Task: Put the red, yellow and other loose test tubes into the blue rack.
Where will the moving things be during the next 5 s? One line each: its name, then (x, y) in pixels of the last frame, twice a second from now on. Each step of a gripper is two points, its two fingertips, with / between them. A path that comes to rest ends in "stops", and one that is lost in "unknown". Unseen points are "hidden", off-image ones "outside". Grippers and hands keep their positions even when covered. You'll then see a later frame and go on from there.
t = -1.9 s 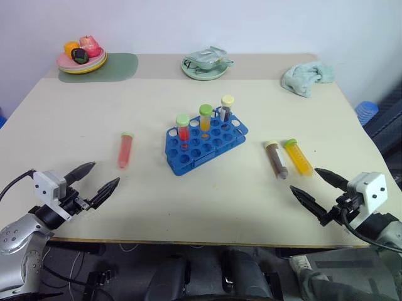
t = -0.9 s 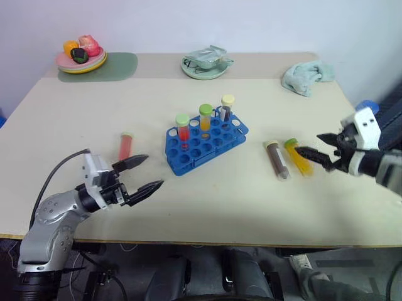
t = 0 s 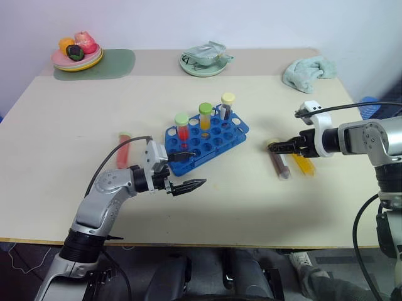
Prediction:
brown test tube with cream cap: (279, 160) (278, 159) (276, 157) (268, 148) (244, 114) (233, 111) (232, 114) (233, 118) (235, 120) stops
yellow test tube with green cap: (301, 157) (301, 157) (301, 157) (301, 157) hidden (291, 152) (290, 152) (290, 152) (291, 152) stops
red test tube with pale green cap: (123, 150) (123, 150) (123, 150) (123, 150) (122, 150) (118, 152) stops
left gripper: (196, 154)/(207, 180) (199, 153)/(209, 180) (200, 153)/(211, 179) (201, 152)/(212, 179) (197, 150)/(209, 175) (186, 146)/(201, 170) (182, 145)/(198, 169) (184, 145)/(200, 168) (195, 144)/(210, 167) (207, 150)/(218, 176) (208, 155)/(218, 182)
right gripper: (268, 149)/(273, 144) (263, 151)/(268, 146) (258, 152)/(265, 146) (253, 144)/(262, 136) (234, 106)/(247, 100) (225, 101)/(239, 98) (225, 103)/(238, 101) (226, 102)/(242, 97) (259, 88)/(280, 77) (279, 121)/(294, 113) (282, 141)/(292, 135)

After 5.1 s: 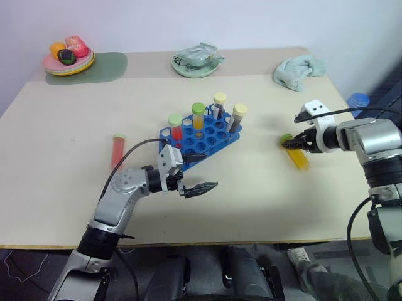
yellow test tube with green cap: (295, 152) (291, 149) (266, 139) (235, 127) (209, 118) (207, 118) (210, 120) (209, 122) (208, 126) (208, 134) (211, 134)
left gripper: (208, 156)/(218, 184) (205, 158)/(217, 186) (195, 159)/(207, 185) (181, 161)/(196, 185) (170, 161)/(185, 184) (168, 160)/(184, 184) (169, 159)/(185, 183) (170, 159)/(185, 183) (169, 159)/(185, 182) (146, 147)/(168, 162) (114, 132)/(139, 136)
right gripper: (281, 145)/(291, 139) (281, 150)/(291, 142) (256, 139)/(268, 132) (225, 124)/(239, 119) (200, 113)/(215, 110) (199, 114)/(214, 112) (201, 116)/(217, 114) (200, 119)/(216, 117) (199, 121)/(216, 116) (201, 133)/(220, 118) (212, 142)/(230, 118)

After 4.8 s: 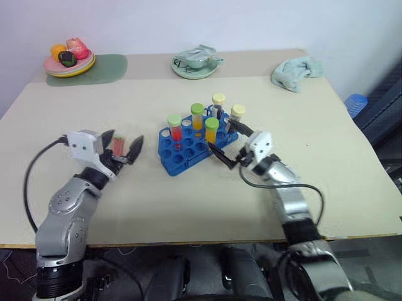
red test tube with pale green cap: (117, 153) (117, 152) (116, 152) (125, 148) (143, 141) (172, 134) (195, 130) (199, 134) (198, 137) (195, 140) (194, 145)
left gripper: (115, 130)/(143, 135) (112, 135)/(134, 139) (110, 141)/(124, 143) (123, 137)/(133, 139) (144, 128)/(153, 132) (173, 119)/(183, 125) (196, 116)/(206, 123) (201, 120)/(211, 129) (200, 124)/(210, 133) (196, 128)/(206, 136) (188, 131)/(203, 149)
right gripper: (207, 142)/(228, 120) (219, 142)/(234, 114) (231, 142)/(240, 107) (232, 146)/(241, 110) (230, 149)/(241, 114) (231, 151)/(247, 119) (235, 152)/(256, 123) (236, 153)/(258, 124) (236, 151)/(258, 123) (236, 149)/(258, 121) (240, 155)/(262, 129)

